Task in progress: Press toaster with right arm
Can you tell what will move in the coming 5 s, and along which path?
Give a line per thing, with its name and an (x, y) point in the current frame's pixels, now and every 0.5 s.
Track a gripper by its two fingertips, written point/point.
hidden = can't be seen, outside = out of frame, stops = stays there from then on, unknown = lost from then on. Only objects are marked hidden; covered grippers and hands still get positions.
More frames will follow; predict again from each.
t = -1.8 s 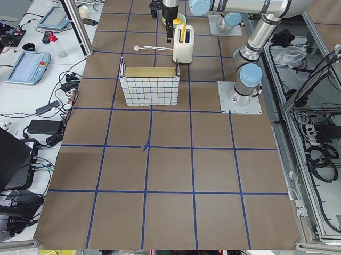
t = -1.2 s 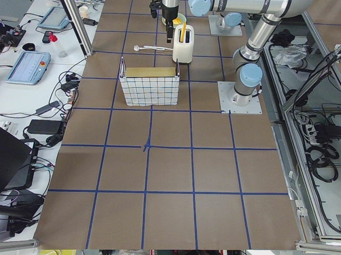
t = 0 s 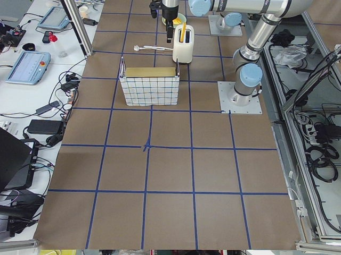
right gripper: outside outside outside outside outside (187, 18)/(188, 17) (185, 19)/(187, 19) (184, 21)/(186, 21) (184, 23)/(186, 23) (184, 25)/(186, 25) (184, 27)/(186, 27)

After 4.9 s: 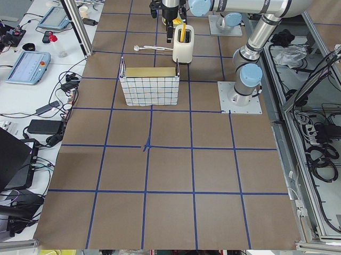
right gripper: (184, 26)/(186, 26) (184, 28)/(186, 28) (184, 30)/(185, 30) (183, 32)/(185, 32) (183, 33)/(184, 33) (181, 28)/(183, 28) outside outside outside outside outside

